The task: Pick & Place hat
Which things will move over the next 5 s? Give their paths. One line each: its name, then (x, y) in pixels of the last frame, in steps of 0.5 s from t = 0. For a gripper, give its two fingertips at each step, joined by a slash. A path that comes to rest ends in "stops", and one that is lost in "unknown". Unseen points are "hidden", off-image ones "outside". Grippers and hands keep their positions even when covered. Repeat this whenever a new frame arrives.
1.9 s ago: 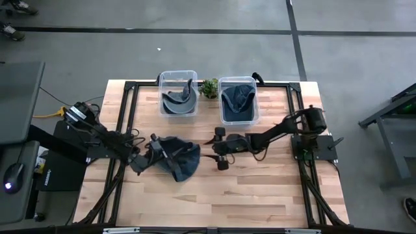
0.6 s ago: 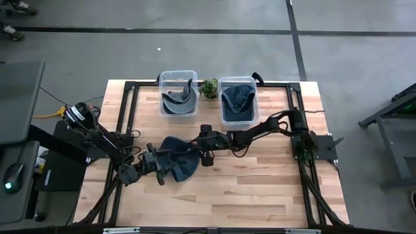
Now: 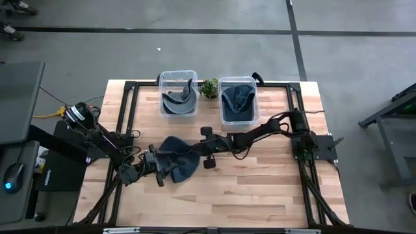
dark blue denim cap: (179, 159) (186, 157) (200, 163) (213, 159) (216, 155) (218, 153) (218, 156) (219, 156) (219, 155) (228, 147) (239, 136)
robot's left gripper: (174, 154)/(177, 166) (173, 152)/(177, 164) (174, 151)/(179, 163) (176, 151)/(181, 162) (194, 149)/(197, 159) (202, 145)/(206, 155) (206, 150)/(206, 151) (206, 151)/(206, 152) (206, 151)/(206, 151) (208, 149)/(208, 149) (215, 141)/(215, 141)
robot's right gripper: (193, 149)/(193, 148) (199, 148)/(199, 148) (209, 151)/(209, 151) (221, 151)/(221, 151) (227, 145)/(227, 145) (227, 144)/(227, 144) (227, 146)/(227, 146) (228, 143)/(227, 141) (233, 140)/(233, 133) (244, 164)/(242, 157) (249, 175)/(246, 170)

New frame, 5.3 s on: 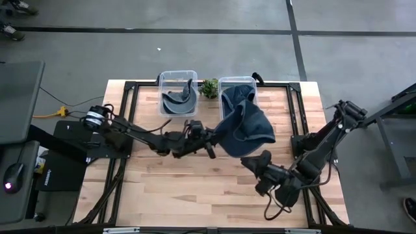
dark blue denim cap: (246, 129) (249, 130) (252, 131) (251, 132) (251, 135) (251, 136) (251, 136) (249, 142) (246, 148) (244, 152) (243, 151)
robot's left gripper: (226, 130)/(226, 130) (234, 130)/(234, 131) (234, 131)/(234, 131) (234, 132)/(234, 132) (236, 135)/(237, 139) (231, 131)/(235, 144) (223, 136)/(226, 146) (226, 144)/(227, 153) (228, 149)/(227, 155) (228, 152)/(227, 153) (227, 153)/(227, 153)
robot's right gripper: (243, 163)/(242, 160) (243, 157)/(242, 154) (247, 153)/(246, 151) (245, 150)/(245, 150) (245, 152)/(245, 152) (246, 151)/(246, 151) (248, 150)/(248, 150) (252, 157)/(252, 157) (252, 164)/(252, 164) stops

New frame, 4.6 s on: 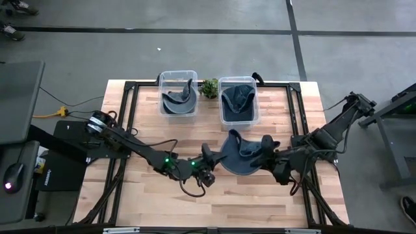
dark blue denim cap: (244, 153) (243, 151) (242, 148) (241, 140) (240, 133) (239, 126) (238, 123) stops
robot's left gripper: (227, 154)/(227, 154) (227, 153)/(227, 153) (226, 151)/(226, 151) (224, 146)/(224, 146) (224, 137)/(224, 137) (225, 134)/(225, 134) (223, 130)/(223, 131) stops
robot's right gripper: (252, 166)/(252, 166) (251, 165)/(250, 163) (251, 163)/(249, 157) (254, 157)/(253, 151) (258, 151)/(258, 144) (258, 155)/(257, 149) (255, 162)/(252, 157) (247, 145)/(244, 140) (240, 142)/(238, 136) (235, 142)/(233, 136) (234, 141)/(234, 141)

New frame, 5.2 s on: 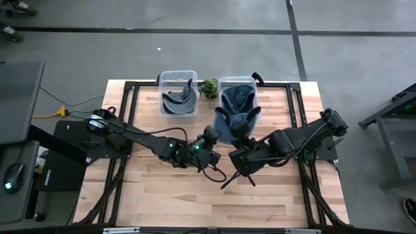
dark blue denim cap: (235, 125) (239, 119) (243, 112) (248, 107) (246, 106) (242, 99) (239, 96) (238, 98) (238, 100) stops
robot's left gripper: (221, 131)/(221, 132) (224, 133)/(222, 136) (220, 128)/(220, 136) (212, 122)/(214, 132) (215, 126)/(215, 136) (211, 132)/(210, 142) (212, 134)/(210, 145) stops
robot's right gripper: (234, 141)/(234, 140) (237, 135)/(236, 135) (240, 129)/(240, 129) (244, 126)/(244, 125) (245, 125)/(245, 125) (245, 115)/(245, 115) (243, 110)/(243, 110) (242, 111)/(242, 111) (239, 118)/(239, 118) (239, 118)/(239, 117) (240, 118)/(239, 114)

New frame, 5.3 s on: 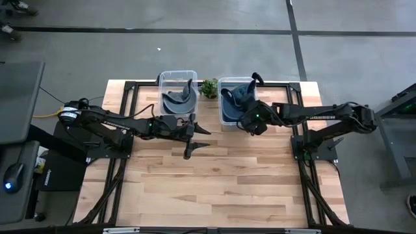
robot's left gripper: (211, 135)/(210, 145) (211, 134)/(210, 144) (208, 129)/(208, 139) (200, 125)/(201, 134) (185, 130)/(185, 131) (171, 131)/(171, 131) (169, 130)/(169, 130) (166, 132)/(166, 132) (167, 131)/(167, 131) (167, 133)/(167, 133) (167, 135)/(167, 135)
robot's right gripper: (242, 117)/(239, 111) (246, 115)/(242, 109) (254, 107)/(253, 101) (262, 113)/(264, 105) (264, 127)/(264, 121) (258, 130)/(258, 124) (258, 134)/(258, 128) stops

